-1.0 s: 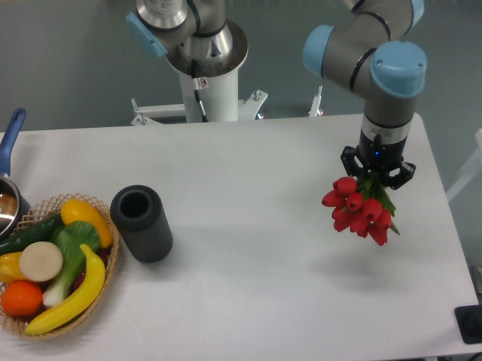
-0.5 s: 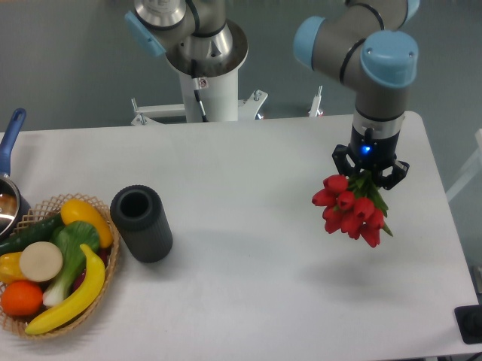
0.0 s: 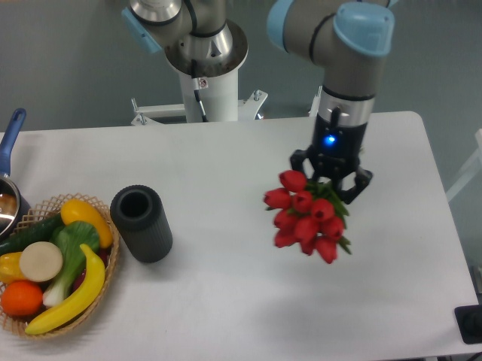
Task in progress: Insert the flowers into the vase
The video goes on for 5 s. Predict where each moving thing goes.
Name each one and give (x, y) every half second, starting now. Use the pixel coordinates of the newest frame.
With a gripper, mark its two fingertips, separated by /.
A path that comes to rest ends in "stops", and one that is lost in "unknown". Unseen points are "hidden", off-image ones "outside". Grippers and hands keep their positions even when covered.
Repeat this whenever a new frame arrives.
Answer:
red tulip bouquet: (310, 214) (242, 201) (177, 180) (133, 163) (108, 159) (98, 164) (101, 171) (105, 177) (111, 180) (118, 183) (120, 184)
gripper: (321, 209)/(321, 209) (249, 219)/(249, 219) (171, 211)/(163, 203) (134, 198)/(124, 185) (98, 196)/(89, 181) (94, 200)/(85, 185) (99, 203)/(91, 190) (111, 208)/(104, 196) (119, 215)/(111, 201) (140, 221)/(120, 190) (164, 216)/(138, 180)

